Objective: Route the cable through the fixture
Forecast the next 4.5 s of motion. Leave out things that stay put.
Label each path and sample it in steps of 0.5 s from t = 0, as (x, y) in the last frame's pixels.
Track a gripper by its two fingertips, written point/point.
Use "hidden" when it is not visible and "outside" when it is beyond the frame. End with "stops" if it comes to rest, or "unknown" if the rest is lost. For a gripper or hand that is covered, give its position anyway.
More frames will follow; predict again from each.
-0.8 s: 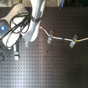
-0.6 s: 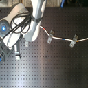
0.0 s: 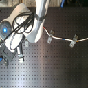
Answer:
robot gripper: (28, 29)/(29, 31) (28, 30)/(29, 31) (27, 30)/(28, 31) (26, 30)/(27, 32) (26, 30)/(26, 32) (26, 31)/(26, 32) (26, 32)/(27, 34) (27, 33)/(27, 35) (27, 33)/(28, 34) (28, 32)/(28, 33)

